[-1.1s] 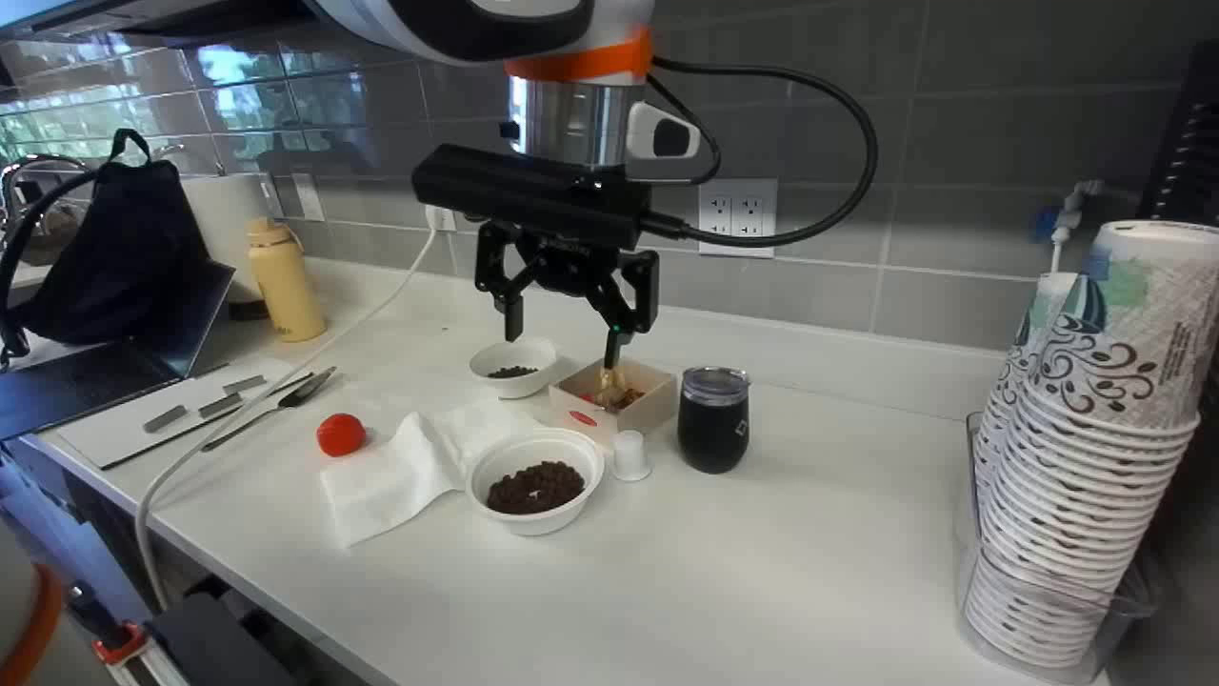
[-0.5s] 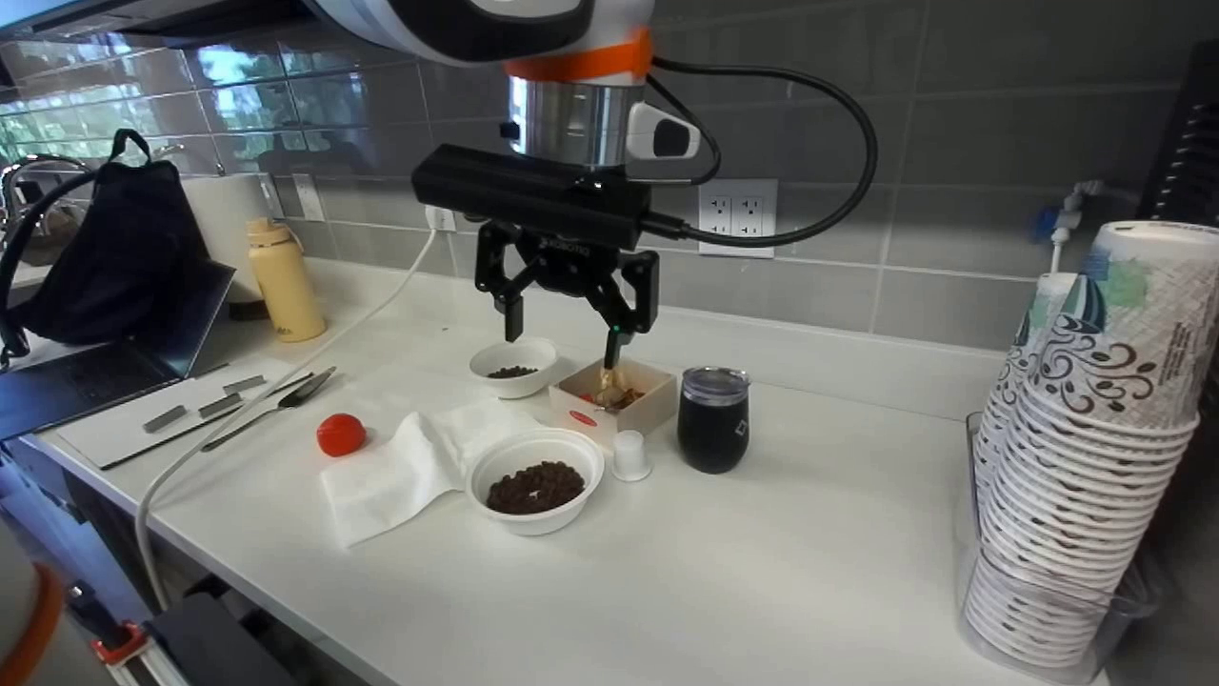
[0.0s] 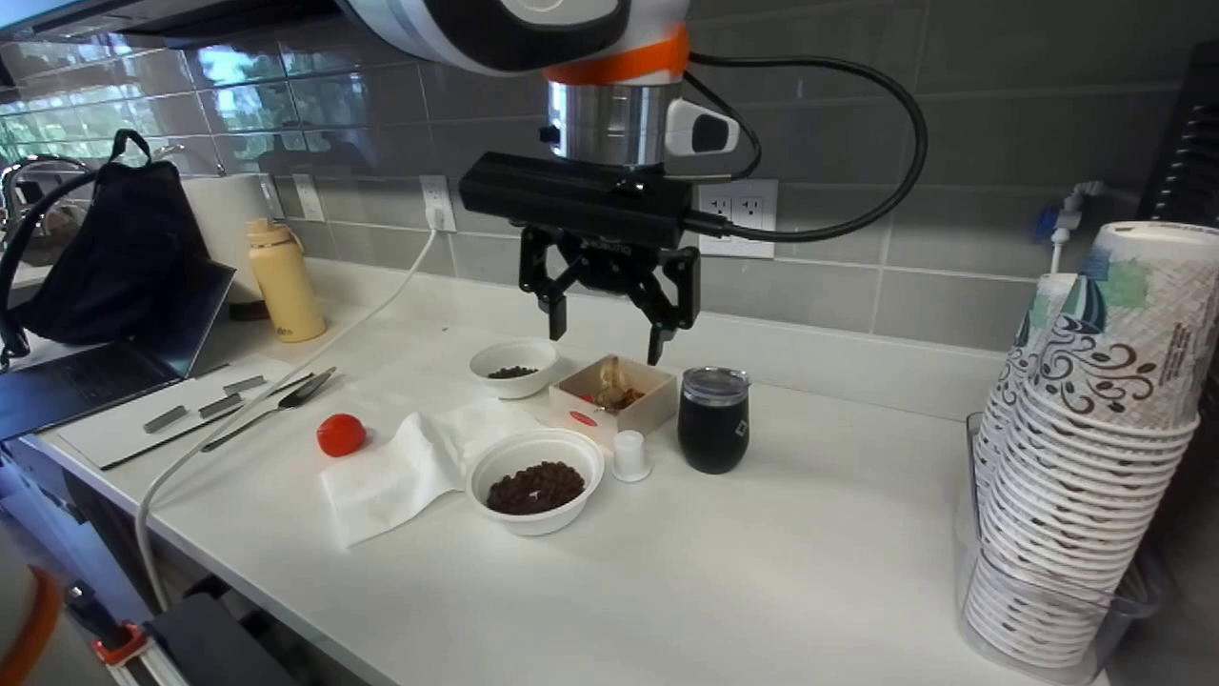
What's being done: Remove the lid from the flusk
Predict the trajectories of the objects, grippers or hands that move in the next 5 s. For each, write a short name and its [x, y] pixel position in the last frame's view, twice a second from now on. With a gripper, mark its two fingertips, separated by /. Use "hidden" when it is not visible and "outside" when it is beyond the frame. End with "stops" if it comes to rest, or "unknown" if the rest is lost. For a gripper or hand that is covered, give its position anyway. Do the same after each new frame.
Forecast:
gripper: [651, 361]/[562, 339] [720, 359]/[635, 344] [745, 374]/[665, 358] [746, 392]/[671, 378] [747, 395]/[674, 383] [753, 392]/[680, 383] [750, 388]/[678, 379] stops

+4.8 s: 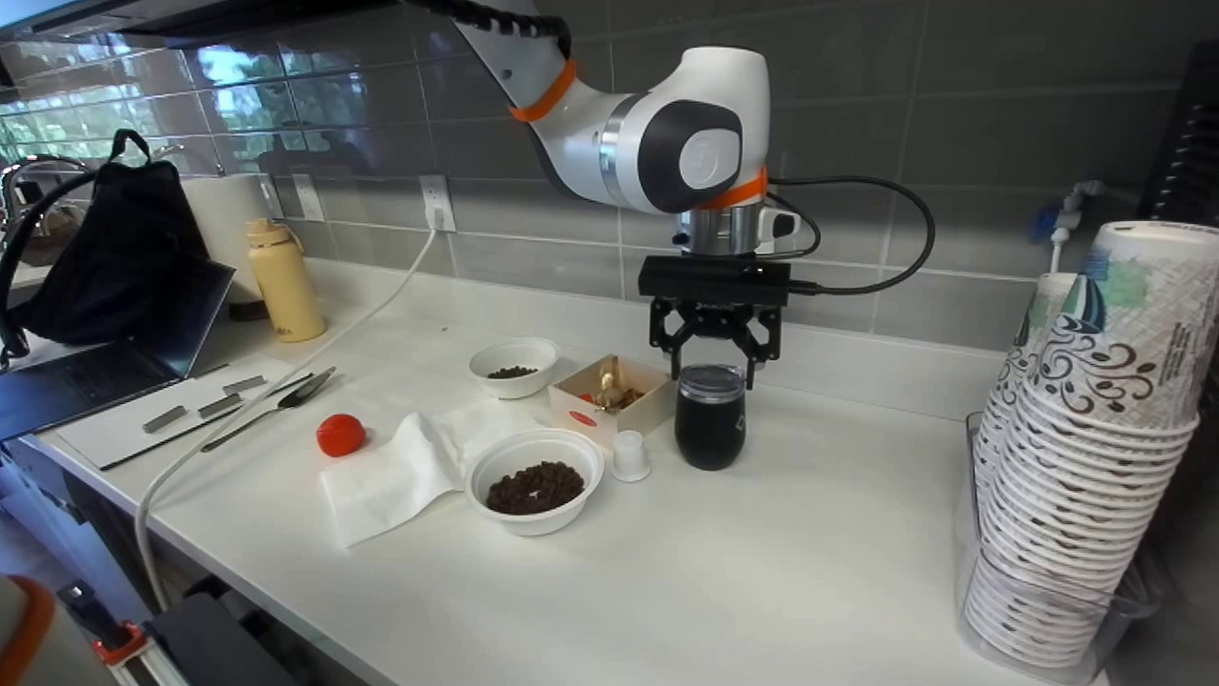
clear plastic lid: [710, 379] [712, 368] [714, 356] [699, 379] [705, 412] [717, 441] [729, 470] [739, 494] stops
gripper: [746, 386]/[680, 379] [748, 372]/[682, 366] [750, 364]/[682, 358] [734, 386]/[662, 378] [743, 421]/[667, 408] [763, 464]/[688, 446] [770, 492]/[699, 473] [774, 511]/[705, 490] [780, 505]/[706, 483] [783, 431]/[705, 413] unknown

